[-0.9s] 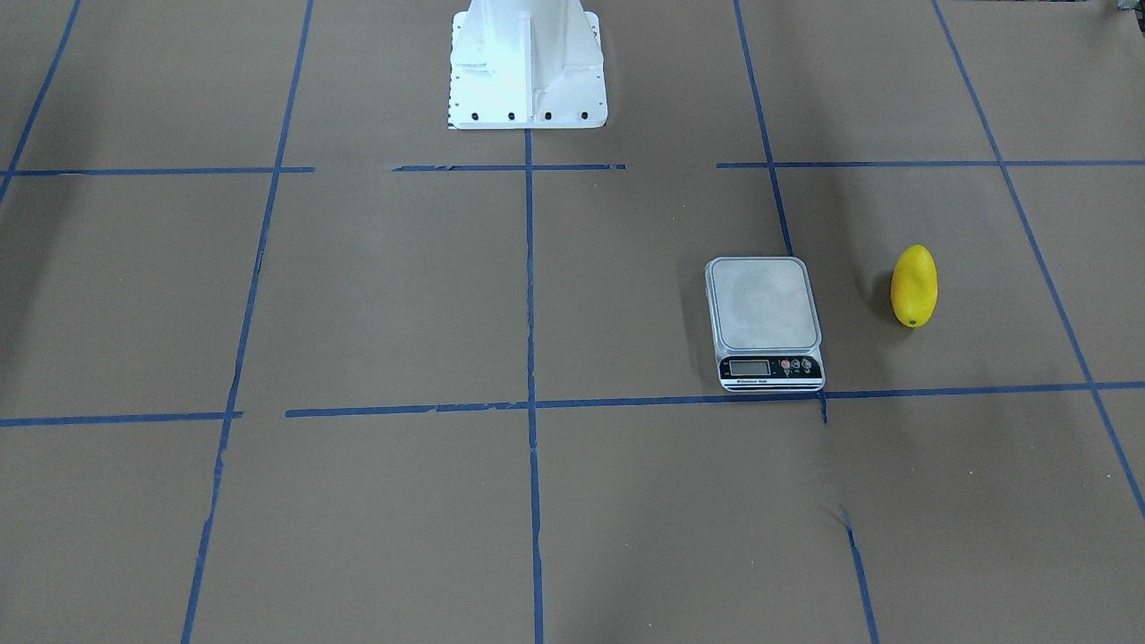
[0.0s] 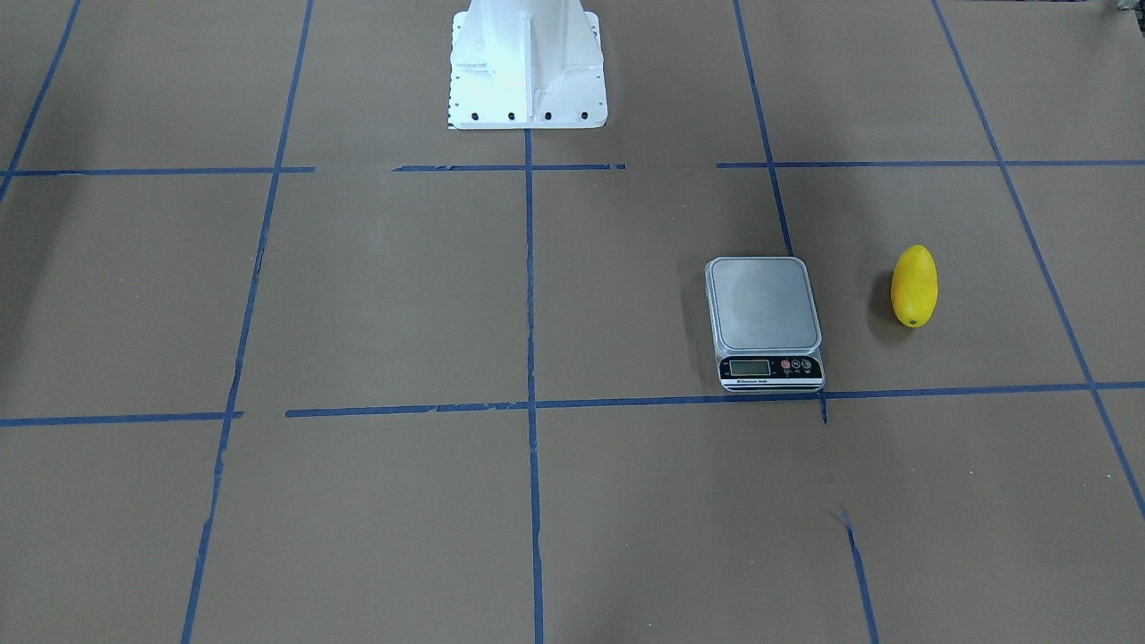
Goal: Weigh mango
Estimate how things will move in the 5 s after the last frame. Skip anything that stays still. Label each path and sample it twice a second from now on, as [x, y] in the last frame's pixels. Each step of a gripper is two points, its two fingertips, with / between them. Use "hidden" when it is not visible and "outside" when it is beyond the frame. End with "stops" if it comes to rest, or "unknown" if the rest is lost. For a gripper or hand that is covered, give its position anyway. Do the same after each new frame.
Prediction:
yellow mango: [914, 286] [914, 286] [914, 286] [919, 285] [950, 273] [981, 262] [977, 251] [882, 241] [811, 242] [799, 270] [787, 297]
robot's left gripper: outside outside/[1076, 231] [1014, 278]/[950, 270] [947, 287]/[890, 280] [931, 297]/[885, 292] [933, 274]/[894, 267] [1058, 252]/[1004, 247] [931, 231]/[881, 229] [821, 255]/[777, 254] [797, 314]/[757, 313] [802, 318]/[762, 318]

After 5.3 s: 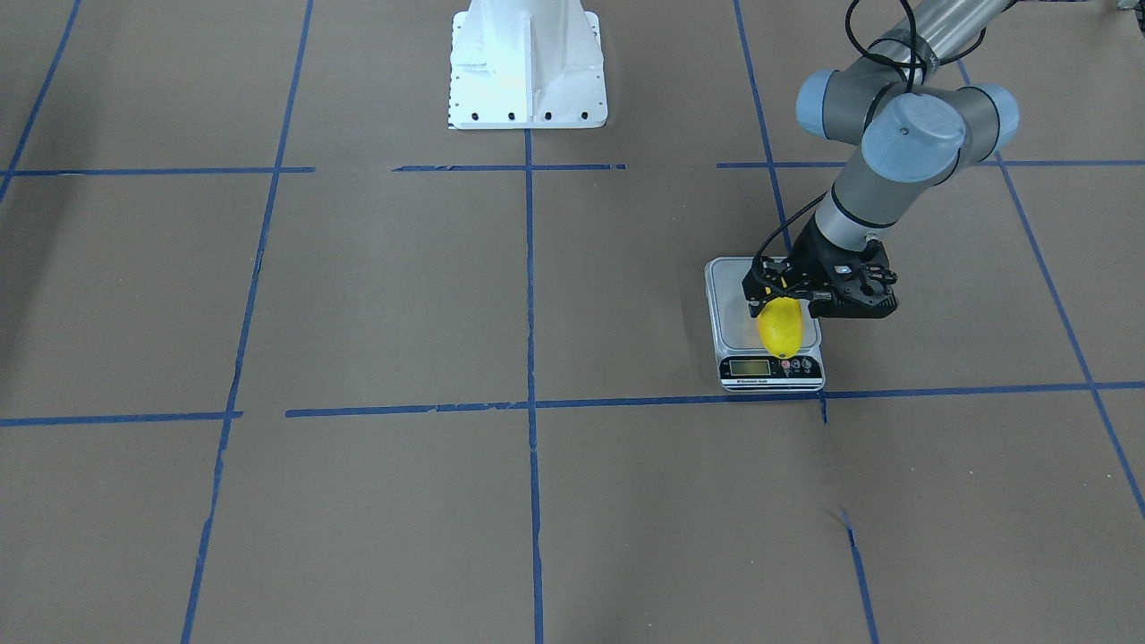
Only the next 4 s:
robot's left gripper: [807, 315]/[756, 313] [824, 278]/[761, 269] [984, 241]/[905, 225] outside/[1085, 244] outside outside stops

